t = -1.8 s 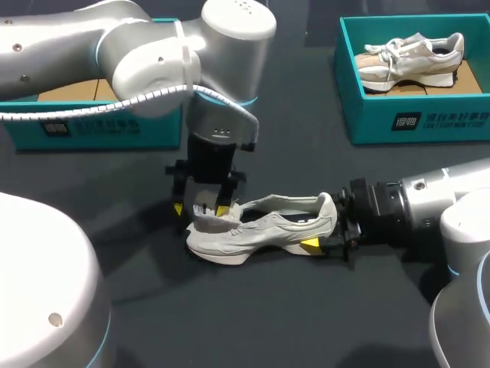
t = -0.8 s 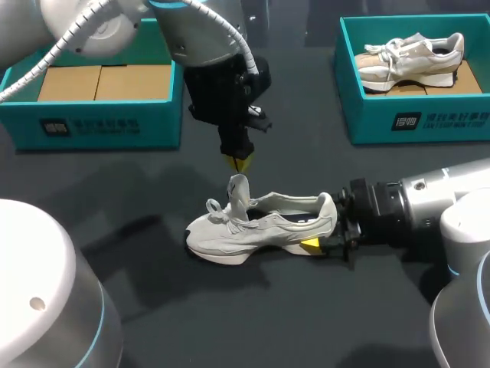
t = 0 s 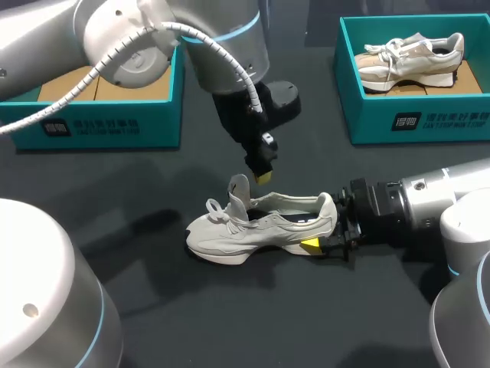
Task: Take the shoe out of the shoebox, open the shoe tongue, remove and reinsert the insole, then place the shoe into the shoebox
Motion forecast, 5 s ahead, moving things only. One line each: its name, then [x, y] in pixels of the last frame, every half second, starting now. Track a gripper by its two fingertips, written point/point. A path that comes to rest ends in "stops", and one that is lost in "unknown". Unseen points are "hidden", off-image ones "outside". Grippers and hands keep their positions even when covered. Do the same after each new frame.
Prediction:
blue and black insole: [263, 230] [263, 230] [263, 230] [263, 230] hidden hidden hidden hidden hidden [262, 225] [259, 219]
robot's left gripper: [264, 183]/[264, 183] [275, 192]/[275, 192] [286, 205]/[286, 205] [283, 219]/[283, 219] [274, 227]/[274, 227] [274, 236]/[274, 237] [277, 232]/[279, 246] [279, 234]/[280, 243] [279, 232]/[279, 233] [273, 223]/[273, 224] [263, 220]/[263, 220]

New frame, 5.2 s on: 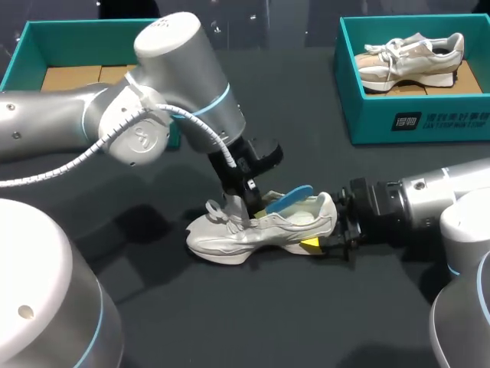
blue and black insole: [258, 217] [263, 210] [282, 205] [282, 209] [282, 209] [282, 209] [281, 207] [290, 199] [323, 175] [327, 164] [341, 119]
robot's left gripper: [261, 218]/[262, 219] [274, 205]/[274, 206] [296, 200]/[296, 201] [303, 188]/[315, 211] [298, 189]/[312, 219] [299, 194]/[308, 218] [307, 198]/[311, 209] [314, 193]/[315, 195] [350, 173]/[351, 175] [352, 164]/[353, 165] [376, 108]/[377, 110]

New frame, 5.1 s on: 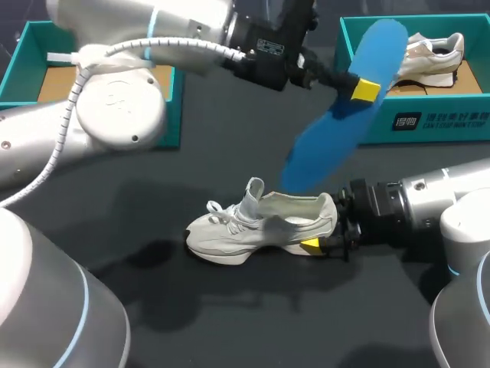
blue and black insole: [345, 108] [326, 101] [311, 96] [280, 112] [253, 132] [245, 139] stops
robot's left gripper: [375, 94]/[376, 95] [352, 93]/[353, 94] [334, 74]/[335, 75] [303, 92]/[304, 93] [274, 108]/[274, 109] [264, 116]/[264, 117] stops
robot's right gripper: [302, 246]/[299, 216] [302, 246]/[299, 216] [302, 246]/[299, 216] [302, 246]/[299, 216] [302, 246]/[299, 216] [302, 246]/[299, 216] [312, 251]/[310, 220] [336, 240]/[334, 211] [350, 233]/[348, 205] [332, 223]/[333, 193] [325, 226]/[327, 191]

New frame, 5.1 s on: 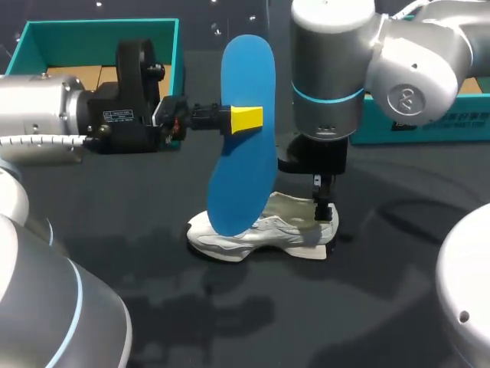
light grey sneaker: [263, 227] [263, 227] [263, 227] [263, 227] [263, 227] [263, 225] [263, 219] [262, 212] [267, 211] [272, 207] [276, 211]
robot's right gripper: [323, 225]/[325, 190] [311, 215]/[312, 180] [297, 210]/[296, 176] [291, 213]/[289, 185] [287, 216]/[285, 197] [283, 214]/[282, 212] [284, 213]/[285, 212] [285, 207]/[286, 206] [282, 206]/[284, 205] [286, 211]/[288, 211] [291, 219]/[292, 219]

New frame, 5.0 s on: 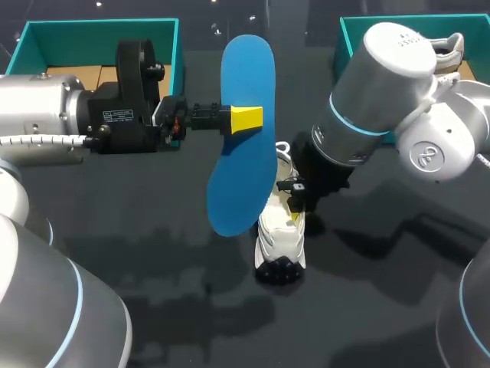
blue and black insole: [243, 139] [243, 139] [243, 139] [243, 139] [244, 135] [248, 126] [254, 115] [258, 107] [260, 110] [263, 118] [272, 125]
robot's left gripper: [262, 115]/[262, 116] [262, 115]/[262, 116] [262, 115]/[262, 116] [262, 115]/[262, 116] [262, 115]/[262, 116] [261, 113]/[261, 116] [268, 105]/[268, 108] [272, 117]/[272, 120] [273, 124]/[272, 126] [275, 132]/[275, 134] [286, 146]/[285, 148]
robot's right gripper: [291, 219]/[292, 219] [290, 220]/[291, 220] [289, 224]/[290, 224] [273, 214]/[294, 215] [287, 188]/[318, 192] [290, 169]/[314, 181] [300, 146]/[319, 163] [303, 126]/[317, 147] [320, 111]/[326, 137] [319, 107]/[324, 132] [319, 101]/[320, 126]

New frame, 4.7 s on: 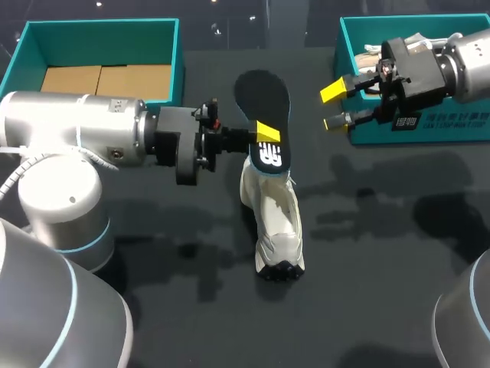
blue and black insole: [264, 121] [278, 127] [289, 130] [293, 130] [294, 128] [296, 126] [297, 131] [299, 136] stops
robot's left gripper: [279, 140]/[278, 142] [291, 149]/[290, 150] [303, 152]/[302, 153] [309, 150]/[309, 151] [312, 150]/[311, 152] [311, 141]/[308, 150] [277, 93]/[267, 128] [257, 78]/[248, 112] [260, 66]/[243, 98] [268, 58]/[239, 85] [281, 29]/[247, 59]
robot's right gripper: [321, 101]/[324, 125] [315, 107]/[315, 132] [304, 113]/[303, 130] [296, 121]/[295, 130] [292, 123]/[291, 124] [292, 125]/[291, 127] [296, 132]/[295, 134] stops

